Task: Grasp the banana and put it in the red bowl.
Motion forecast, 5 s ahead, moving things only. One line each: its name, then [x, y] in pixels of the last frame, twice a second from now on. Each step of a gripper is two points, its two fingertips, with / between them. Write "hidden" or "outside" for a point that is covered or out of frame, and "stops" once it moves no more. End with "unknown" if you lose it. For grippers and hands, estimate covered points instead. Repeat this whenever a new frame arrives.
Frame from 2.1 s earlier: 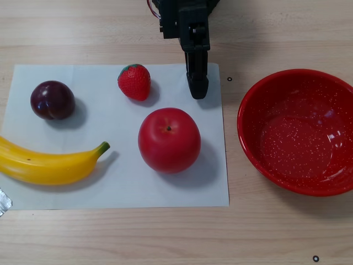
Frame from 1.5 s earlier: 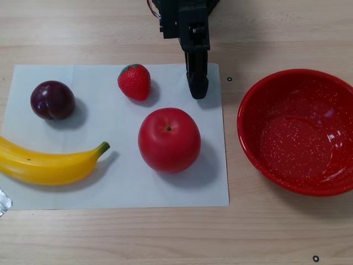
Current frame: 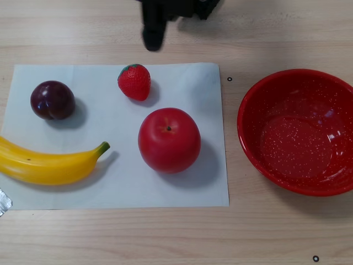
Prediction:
yellow banana: [44, 165] [44, 165] [44, 165] [44, 165] [44, 165] [44, 165] [44, 165] [44, 164] [46, 163] [48, 159] [51, 154]
dark purple plum: [53, 100] [53, 100] [53, 100] [53, 100] [53, 100] [54, 96] [55, 92] stops
black gripper: [152, 46]/[154, 49] [114, 61]/[104, 81] [76, 75]/[54, 113] [39, 89]/[4, 145] [43, 109]/[8, 167] [51, 121]/[16, 180] [56, 132]/[22, 189] [50, 141]/[17, 192] [47, 146]/[19, 188] [45, 147]/[22, 184] [50, 143]/[27, 179]

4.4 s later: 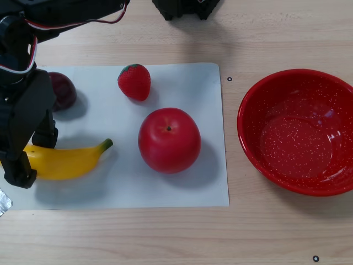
yellow banana: [47, 160] [50, 155] [57, 152] [64, 153] [63, 158] [63, 141] [96, 78] [137, 4] [234, 7] [304, 73] [306, 106]
black gripper: [45, 148]/[21, 184] [49, 144]/[25, 180] [56, 140]/[34, 177] [65, 142]/[43, 179] [63, 145]/[38, 182] [62, 125]/[33, 164] [104, 67]/[86, 92] [156, 0]/[153, 7] outside [327, 68]/[352, 86] [311, 84]/[349, 108]

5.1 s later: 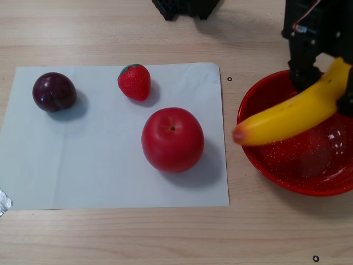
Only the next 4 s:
yellow banana: [303, 110] [291, 143] [296, 142] stops
black gripper: [307, 88]/[347, 113] [299, 87]/[333, 106] [289, 61]/[298, 65] [245, 42]/[249, 44] [214, 74]/[218, 75] [205, 99]/[208, 101] [202, 98]/[204, 101] [201, 95]/[203, 97] [201, 95]/[203, 97]

